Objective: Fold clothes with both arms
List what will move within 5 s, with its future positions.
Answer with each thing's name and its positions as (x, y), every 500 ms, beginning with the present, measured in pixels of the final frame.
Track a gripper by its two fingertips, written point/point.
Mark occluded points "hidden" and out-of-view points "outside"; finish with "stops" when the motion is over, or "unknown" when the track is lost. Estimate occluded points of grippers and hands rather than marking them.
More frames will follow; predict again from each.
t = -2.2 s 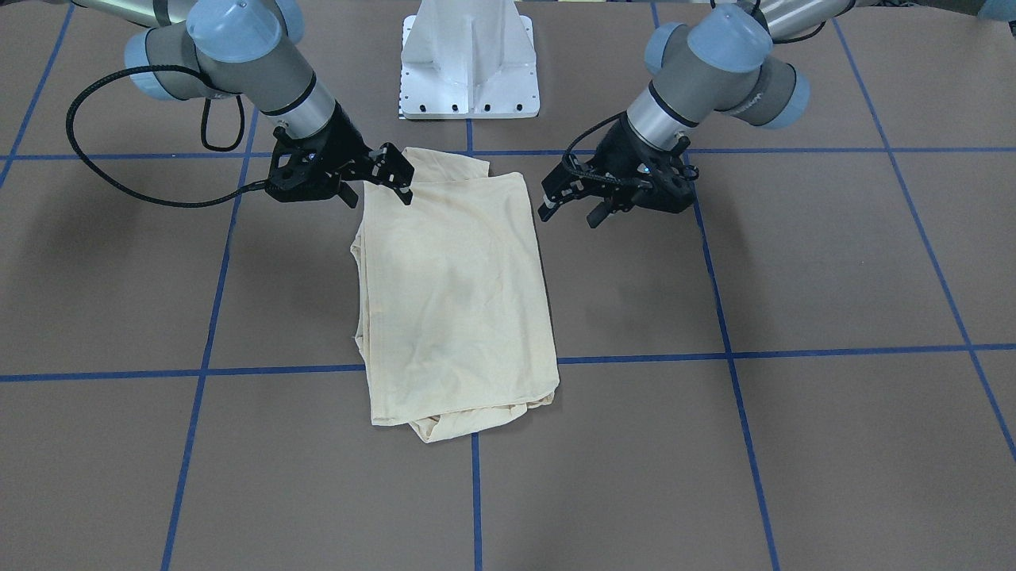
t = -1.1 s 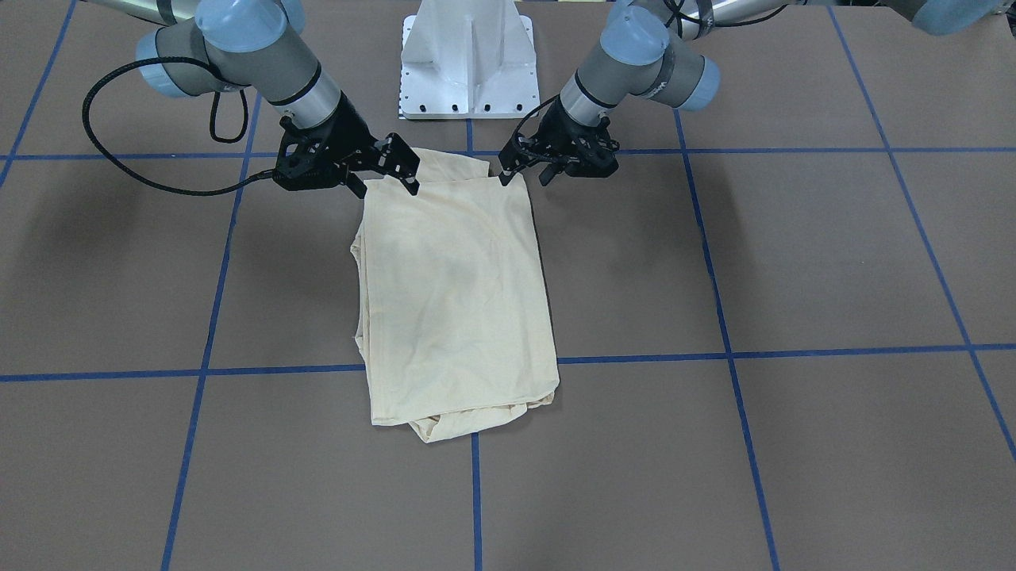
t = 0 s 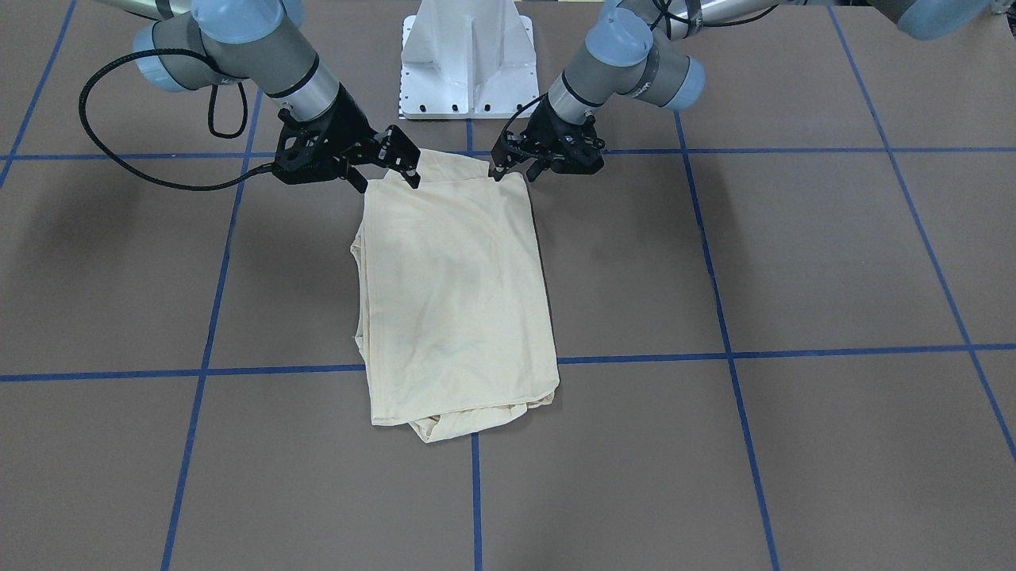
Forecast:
robot's left gripper: (527, 180)/(496, 179) (527, 182)/(495, 181) (523, 182)/(494, 182) (513, 184)/(500, 183) (507, 184)/(505, 184) stops
robot's right gripper: (416, 186)/(368, 191) (415, 184)/(367, 189) (417, 180)/(368, 185) (416, 179)/(367, 185) (417, 182)/(370, 183) (427, 182)/(383, 171) (421, 177)/(377, 163) (420, 177)/(377, 161) (420, 179)/(377, 164) (425, 187)/(383, 170) (422, 198)/(383, 177)

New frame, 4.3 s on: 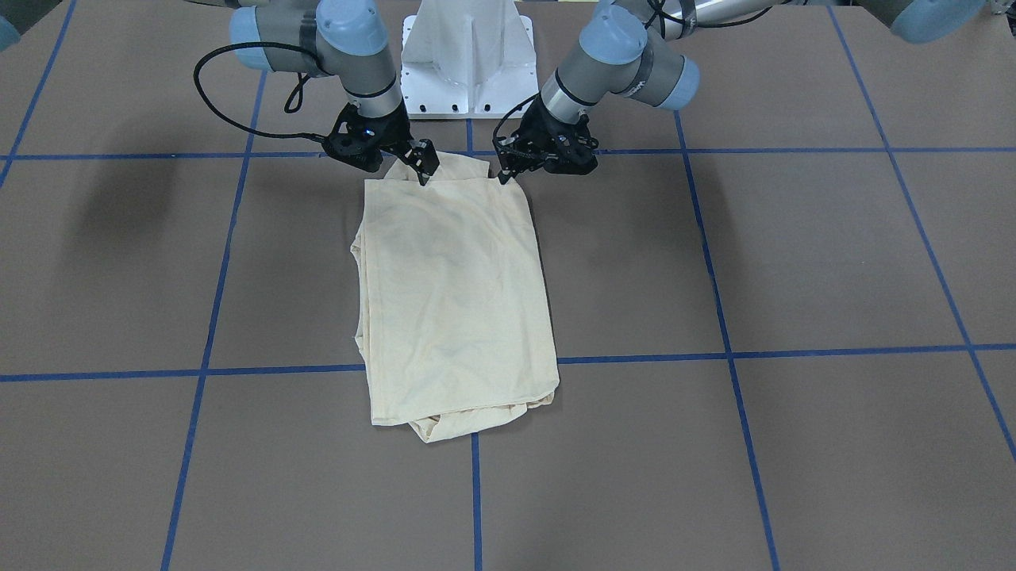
cream folded garment: (454, 297) (454, 297) (454, 297) (453, 297) (452, 297) (450, 296) (449, 292) (447, 288) (446, 278) (446, 265) (446, 257)
robot's left gripper: (503, 182)/(501, 182) (504, 183)/(502, 183) (503, 183)/(502, 183) (503, 184)/(502, 184) (503, 184)/(502, 184) (503, 184)/(502, 184) (503, 183)/(501, 183) (495, 168)/(494, 168) (494, 144)/(493, 144) (491, 129)/(490, 129) (491, 125)/(490, 124)
robot's right gripper: (423, 182)/(380, 166) (424, 196)/(384, 176) (420, 200)/(382, 179) (417, 198)/(387, 181) (415, 196)/(386, 179) (406, 192)/(396, 185) (404, 185)/(402, 184) (407, 179)/(405, 178) (404, 167)/(402, 166) (406, 142)/(403, 140) (396, 169)/(394, 167)

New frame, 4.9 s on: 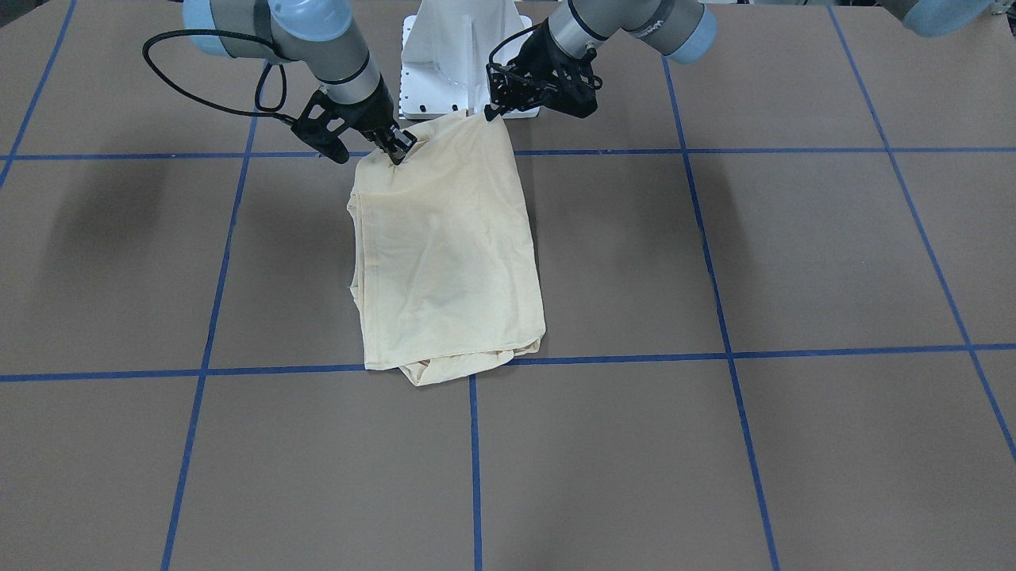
cream folded garment: (446, 254) (448, 271) (449, 288) (451, 305) (453, 313) stops
robot's left gripper: (489, 120)/(488, 119) (508, 181)/(506, 180) (522, 255)/(521, 255) (522, 291)/(521, 291) (529, 307)/(527, 307) (533, 318)/(532, 318) (528, 323)/(527, 322) (540, 324)/(517, 323) (593, 330)/(544, 327) (663, 322)/(615, 317) (703, 323)/(655, 318)
robot's right gripper: (400, 160)/(397, 158) (397, 211)/(395, 209) (412, 274)/(409, 272) (404, 299)/(401, 298) (424, 321)/(421, 320) (415, 336)/(412, 334) (418, 339)/(415, 337) (424, 360)/(398, 342) (428, 362)/(381, 337) (470, 302)/(417, 288) (490, 266)/(435, 263)

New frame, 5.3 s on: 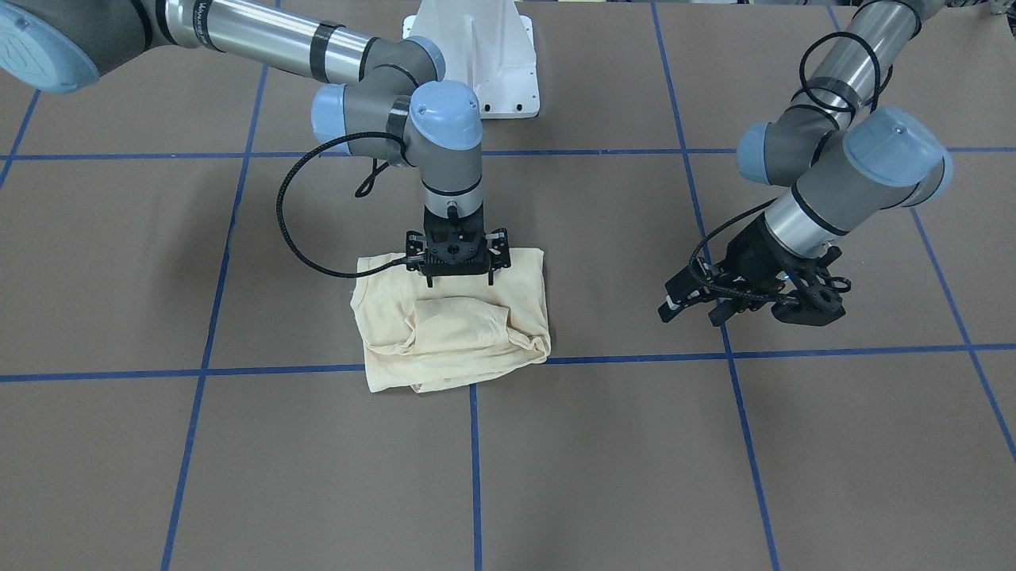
robot's left gripper: (709, 322)/(662, 317) (711, 323)/(665, 318) (714, 323)/(667, 318) (716, 324)/(669, 319) (722, 326)/(675, 321) (728, 329)/(681, 325) (731, 331)/(684, 326) (731, 330)/(683, 326) (734, 330)/(687, 326) (756, 333)/(709, 328) (828, 339)/(778, 331)
robot's right gripper: (488, 281)/(433, 283) (490, 305)/(435, 307) (498, 343)/(440, 345) (491, 378)/(429, 381) (505, 370)/(440, 376) (511, 324)/(450, 331) (516, 308)/(458, 312) (518, 327)/(462, 331) (524, 372)/(466, 376) (537, 397)/(474, 404) (507, 414)/(436, 420)

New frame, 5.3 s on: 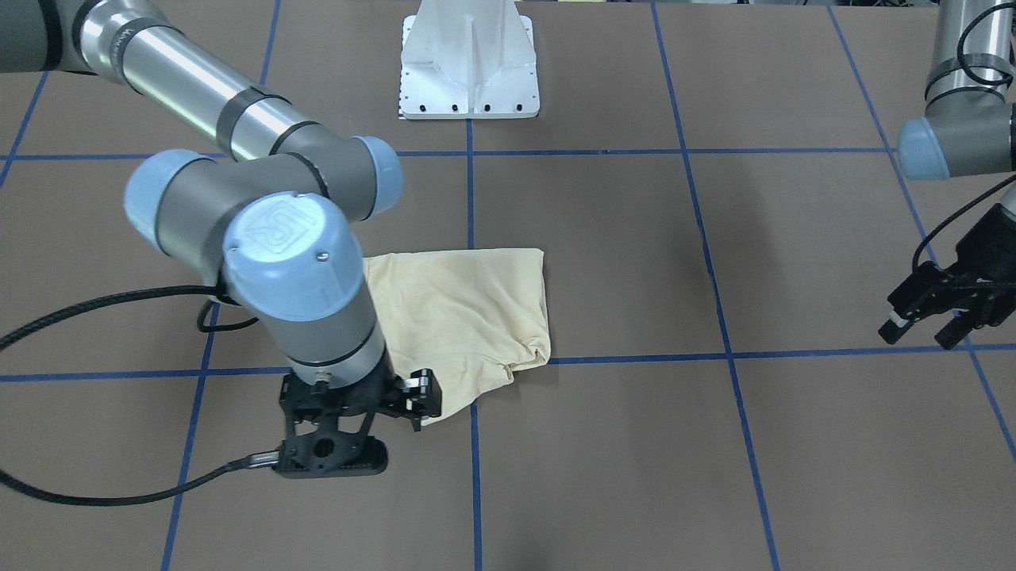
robot's left gripper: (931, 345)/(878, 338) outside outside outside outside outside outside outside stops
robot's right gripper: (427, 423)/(350, 427) (230, 441)/(142, 450) (110, 400)/(25, 405) (31, 388)/outside outside outside outside outside outside stops

